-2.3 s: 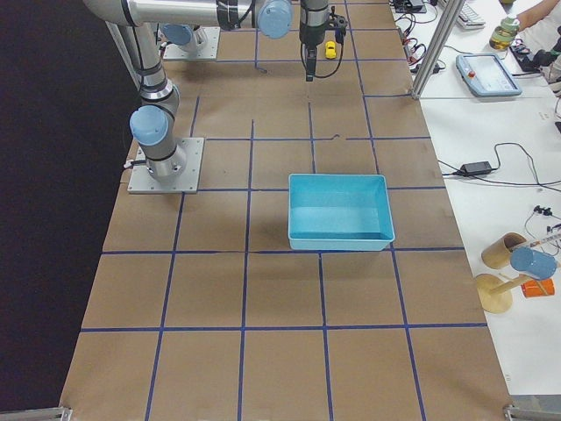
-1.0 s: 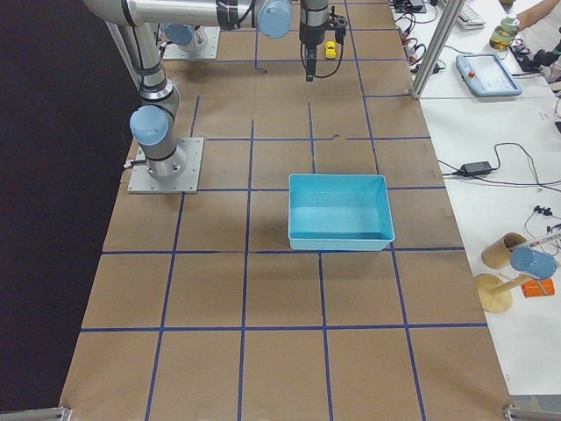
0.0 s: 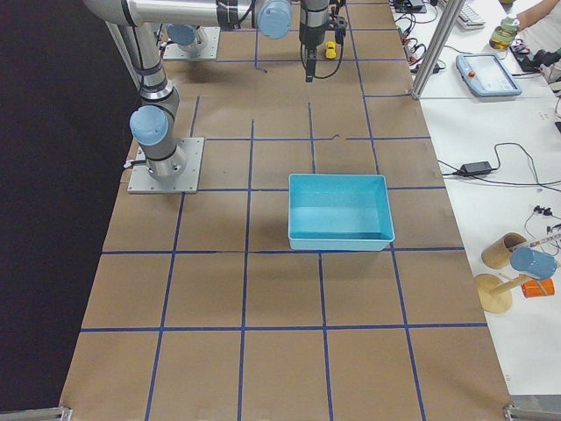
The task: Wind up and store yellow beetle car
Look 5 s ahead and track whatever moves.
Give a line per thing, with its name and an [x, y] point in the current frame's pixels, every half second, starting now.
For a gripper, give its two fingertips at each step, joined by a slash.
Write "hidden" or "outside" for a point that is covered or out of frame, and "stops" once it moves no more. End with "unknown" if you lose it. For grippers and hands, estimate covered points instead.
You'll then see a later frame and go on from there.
robot's left gripper: [335, 18]/[319, 21] [342, 36]/[324, 37] [341, 44]/[324, 43] [338, 47]/[326, 46] [337, 46]/[329, 46] [337, 48]/[329, 48] [337, 49]/[329, 48] [336, 50]/[328, 49] [336, 49]/[328, 48] [336, 46]/[328, 46] [336, 44]/[328, 43]

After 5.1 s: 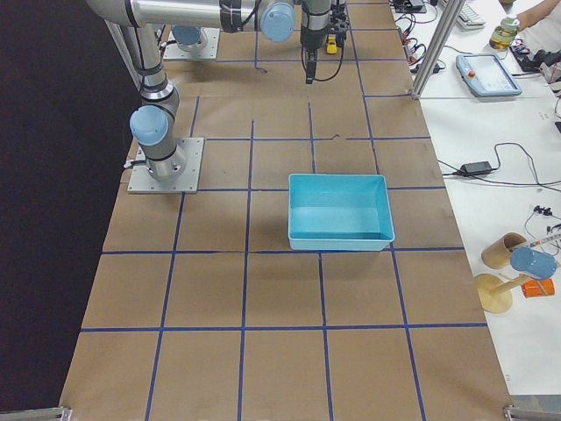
yellow beetle toy car: [331, 45] [332, 50] [332, 55] [334, 72] [337, 104] [339, 119] [341, 127] stops
robot's left gripper: [336, 43]/[328, 43] [335, 42]/[328, 42] [341, 36]/[325, 36] [336, 13]/[317, 17] outside outside stops
robot's right gripper: [309, 65]/[309, 83] [309, 64]/[309, 82] [309, 64]/[308, 82] [309, 64]/[309, 82] [308, 64]/[309, 83] [304, 66]/[312, 83] [299, 70]/[318, 83] [310, 83]/[334, 90] [323, 99]/[346, 101] [330, 114]/[352, 113] [330, 121]/[351, 119]

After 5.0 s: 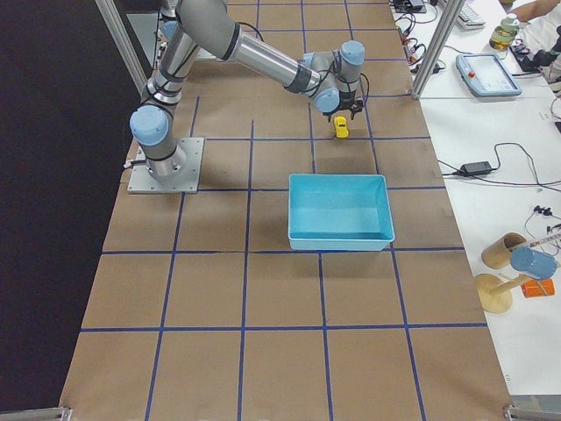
yellow beetle toy car: [341, 127] [341, 127] [342, 126] [344, 123] [345, 128] [342, 149] [340, 168] [338, 181] [336, 194] [334, 201] [331, 206]
robot's right gripper: [330, 121]/[351, 119] [329, 124]/[349, 123] [331, 125]/[348, 124] [338, 119]/[347, 119] [341, 118]/[350, 118] [337, 138]/[348, 139] [335, 165]/[346, 165] [334, 180]/[345, 180] [332, 188]/[343, 191] [330, 194]/[339, 201] [335, 199]/[338, 209]

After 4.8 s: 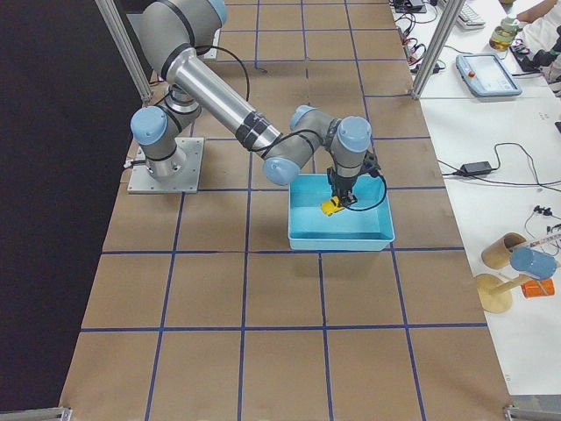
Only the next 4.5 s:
yellow beetle toy car: [333, 205] [326, 207] [321, 210] [321, 215] stops
robot's right gripper: [335, 197]/[340, 206] [329, 201]/[328, 211] [323, 203]/[322, 212] [327, 198]/[326, 216] [334, 180]/[333, 203] [342, 123]/[340, 145] [329, 69]/[327, 89] [315, 57]/[314, 75] [309, 54]/[307, 72] [305, 54]/[303, 72]

